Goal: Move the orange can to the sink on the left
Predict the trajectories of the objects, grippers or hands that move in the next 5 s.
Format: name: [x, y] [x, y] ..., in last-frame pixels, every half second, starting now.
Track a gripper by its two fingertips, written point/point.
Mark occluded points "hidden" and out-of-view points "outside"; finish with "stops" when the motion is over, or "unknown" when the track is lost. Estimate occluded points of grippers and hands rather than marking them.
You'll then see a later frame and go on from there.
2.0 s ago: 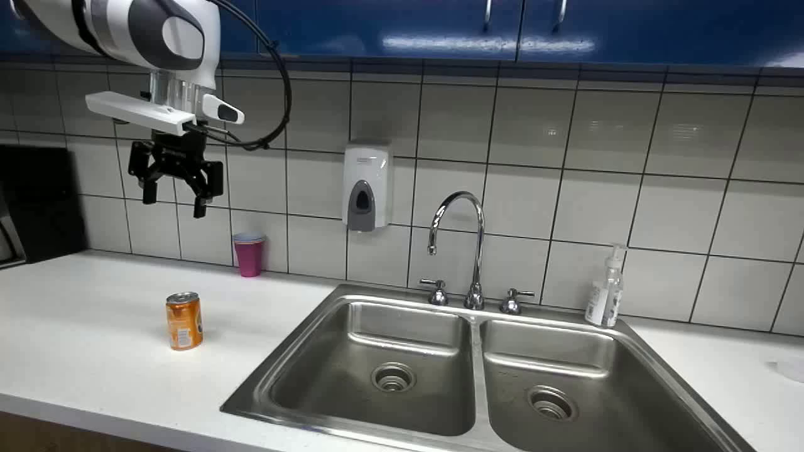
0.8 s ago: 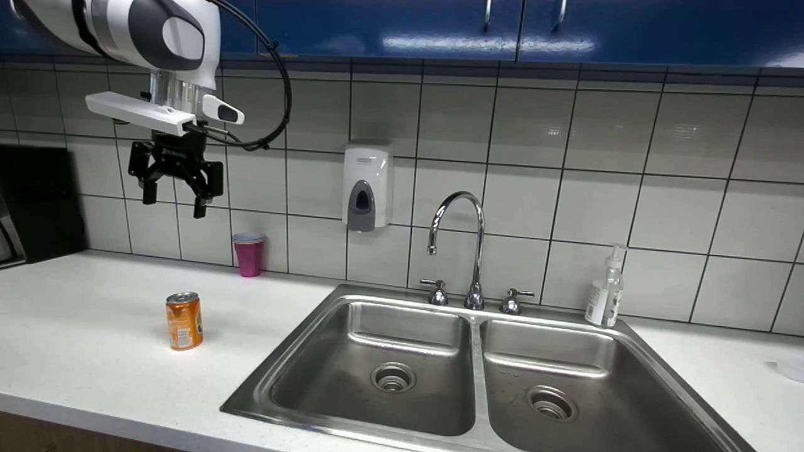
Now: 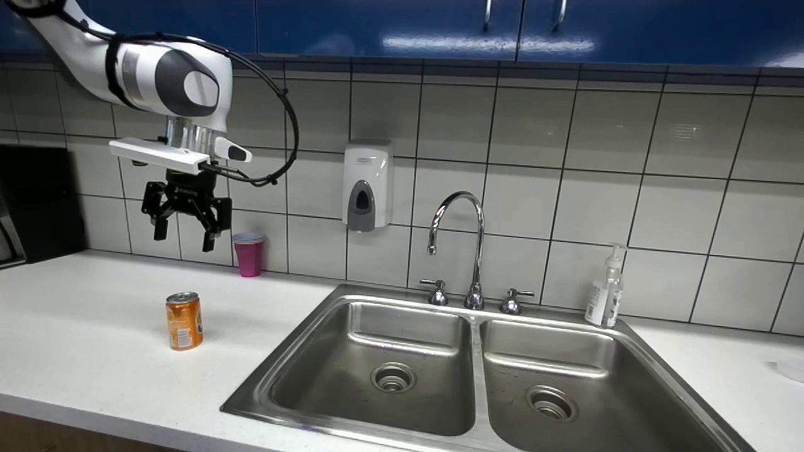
gripper: [208, 251]/[162, 241] [213, 261]/[167, 256] [210, 274]/[165, 270] [209, 285]/[162, 282] [208, 293]/[161, 292] [210, 303]/[163, 303] [206, 312]/[158, 314] [205, 314]/[157, 316] [205, 314]/[157, 316] [205, 314]/[157, 316] [198, 319]/[166, 320]

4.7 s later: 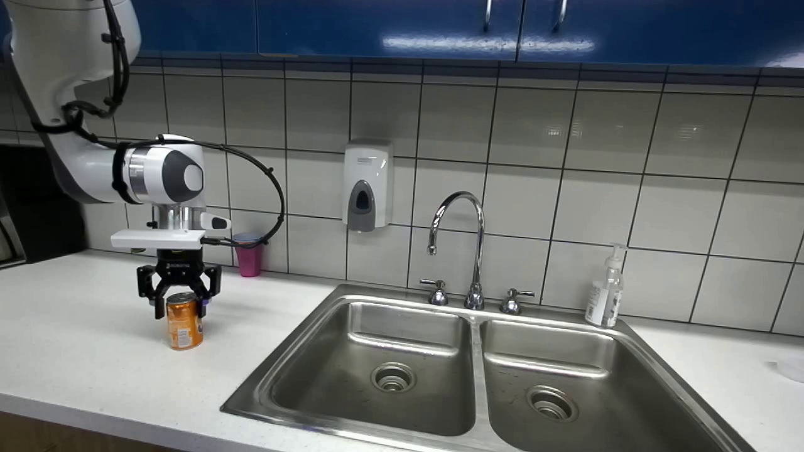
orange can: [185, 320] [182, 320] [181, 317] [196, 305] [220, 298] [246, 302] [274, 309] [301, 318] [321, 328] [339, 338] [355, 353]
gripper: [202, 317]/[161, 318] [198, 319]/[166, 320] [195, 314]/[163, 316] [206, 299]/[174, 300] [234, 295]/[205, 294] [257, 301]/[229, 299] [286, 308]/[259, 304] [314, 318]/[288, 312] [329, 330]/[303, 323] [350, 339]/[325, 332] [365, 354]/[341, 348]

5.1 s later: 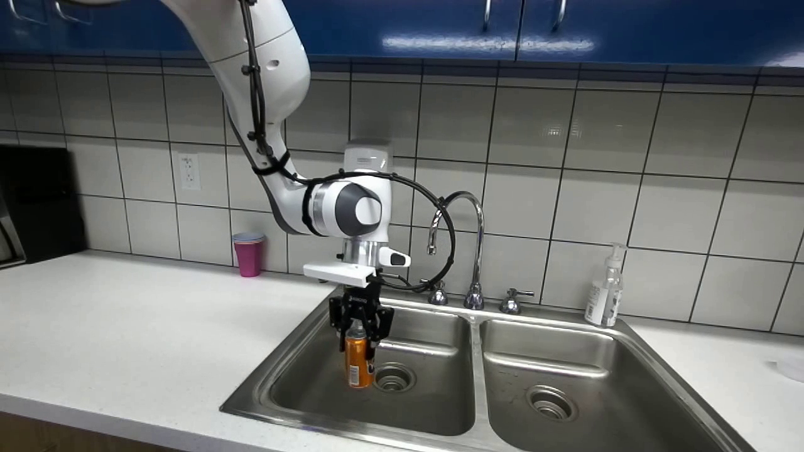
orange can: [359, 358] [356, 369] [343, 377] [341, 378] [345, 380] [348, 382] stops
gripper: [369, 359]/[345, 353] [369, 372]/[346, 366] [351, 379]/[328, 373] [352, 379]/[329, 373] [356, 381]/[333, 375] [359, 384]/[336, 377] [359, 387]/[336, 380] [366, 385]/[331, 374] [364, 374]/[329, 364] [352, 347]/[316, 337] [306, 315]/[266, 310]

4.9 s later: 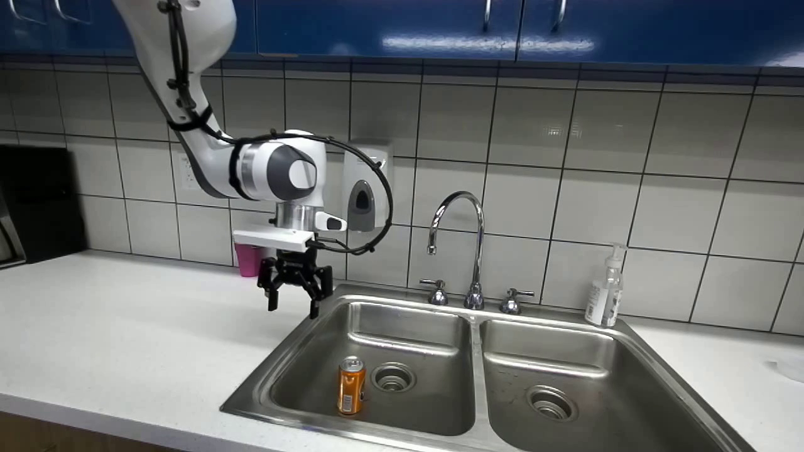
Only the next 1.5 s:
gripper: [314, 319]/[275, 312] [271, 303]/[228, 299] [264, 297]/[219, 293] [263, 297]/[218, 293]

